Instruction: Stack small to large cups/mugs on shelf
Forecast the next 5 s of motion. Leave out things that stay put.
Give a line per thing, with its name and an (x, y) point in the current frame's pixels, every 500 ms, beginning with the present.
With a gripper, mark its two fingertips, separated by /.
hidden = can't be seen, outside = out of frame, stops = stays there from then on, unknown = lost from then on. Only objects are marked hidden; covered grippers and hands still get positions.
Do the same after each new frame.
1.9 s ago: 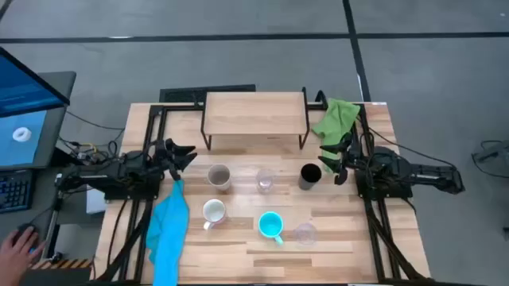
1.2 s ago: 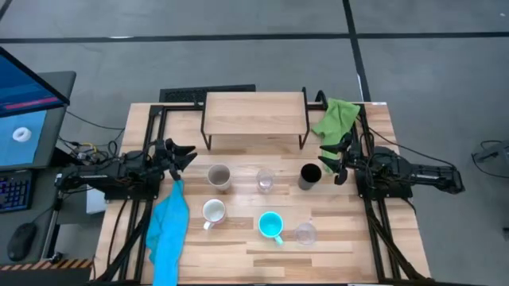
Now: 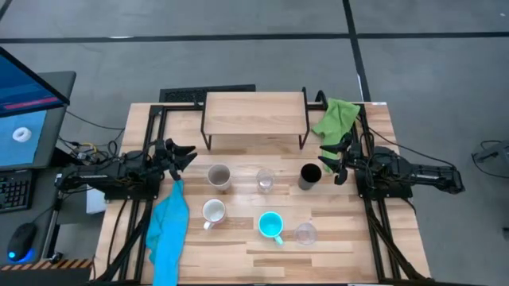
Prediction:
black tumbler: (309, 176) (309, 176) (309, 176) (309, 176) (309, 176) (309, 176) (309, 176) (309, 176) (310, 176) (313, 173) (304, 151)
robot's left gripper: (196, 148)/(197, 154) (196, 148)/(197, 153) (195, 145)/(195, 147) (189, 139)/(185, 140) (191, 128)/(190, 130) (191, 135)/(196, 140) (188, 138)/(194, 143) stops
robot's right gripper: (318, 157)/(320, 147) (318, 157)/(320, 147) (319, 155)/(319, 148) (333, 131)/(333, 126) (329, 129)/(336, 121) (328, 152)/(336, 141) (316, 156)/(323, 145) (313, 168)/(318, 156) (313, 167)/(316, 159) (316, 163)/(316, 163) (311, 138)/(311, 138)

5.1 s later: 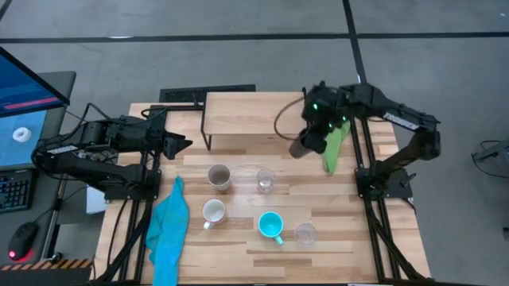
black tumbler: (302, 145) (285, 118) (285, 109) (284, 108) (283, 108) (283, 108) (283, 108) (283, 108) (278, 107) (263, 109) (250, 111)
robot's right gripper: (309, 131)/(309, 131) (290, 104)/(290, 104) (290, 99)/(291, 98) (288, 99)/(290, 96) (282, 96)/(286, 89) (301, 89)/(304, 82) (305, 109)/(307, 105) (299, 108)/(299, 107) (287, 110)/(287, 110) (271, 111)/(272, 111) (256, 108)/(256, 107)

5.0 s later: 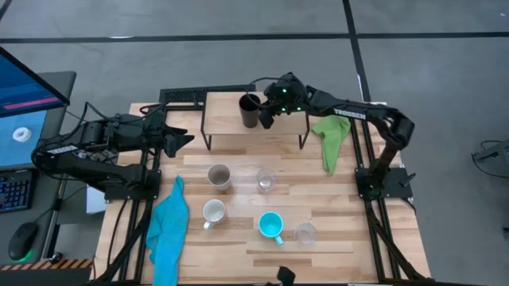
black tumbler: (250, 111) (248, 111) (245, 109) (242, 106) (238, 102) (235, 98) (233, 97) stops
robot's right gripper: (256, 108)/(256, 107) (270, 100)/(270, 100) (258, 122)/(258, 121) (246, 117)/(246, 117) (239, 112)/(239, 112) (245, 108)/(245, 107) (240, 101)/(240, 100) (258, 109)/(259, 108) (267, 86)/(268, 85) (269, 86)/(269, 86) (266, 90)/(266, 90)

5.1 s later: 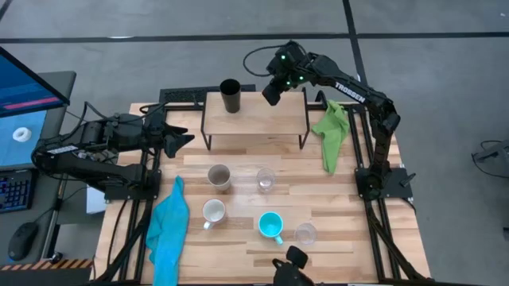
robot's left gripper: (188, 130)/(194, 136) (188, 129)/(194, 134) (187, 127)/(194, 133) (187, 126)/(193, 131) (186, 126)/(193, 131) (187, 126)/(193, 132) (187, 127)/(193, 132) (187, 127)/(193, 132) (187, 127)/(194, 132) (190, 129)/(198, 133) (199, 133)/(208, 137)
robot's right gripper: (266, 89)/(266, 89) (262, 87)/(263, 87) (277, 84)/(277, 84) (252, 100)/(252, 100) (236, 98)/(236, 98) (233, 99)/(233, 99) (243, 101)/(243, 101) (257, 95)/(257, 95) (292, 93)/(292, 93) (318, 102)/(318, 102) (316, 121)/(316, 120)

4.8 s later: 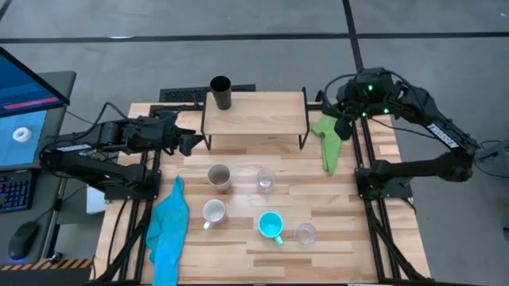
robot's left gripper: (197, 132)/(205, 136) (207, 133)/(215, 136) (217, 125)/(222, 127) (218, 131)/(223, 137) (211, 146)/(215, 154) (195, 149)/(199, 157) (187, 151)/(192, 159) stops
robot's right gripper: (322, 113)/(322, 113) (308, 128)/(308, 128) (306, 132)/(306, 131) (291, 138)/(291, 137) (271, 148)/(271, 147) (281, 176)/(283, 172) (259, 179)/(263, 169) (232, 166)/(238, 157) (223, 165)/(230, 156) stops

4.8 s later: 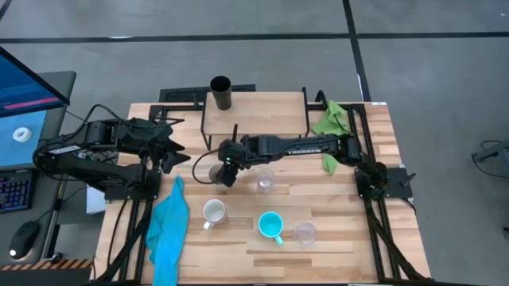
beige tumbler: (220, 176) (223, 177) (226, 168) (227, 141) (229, 119) (230, 117) stops
robot's right gripper: (224, 168)/(230, 159) (225, 171)/(230, 163) (228, 163)/(228, 162) (231, 125)/(231, 125) (236, 109)/(236, 109) (236, 109)/(237, 108) (236, 108)/(238, 107) (235, 105)/(237, 103) (233, 105)/(238, 101) (227, 106)/(233, 100) (248, 92)/(254, 85)

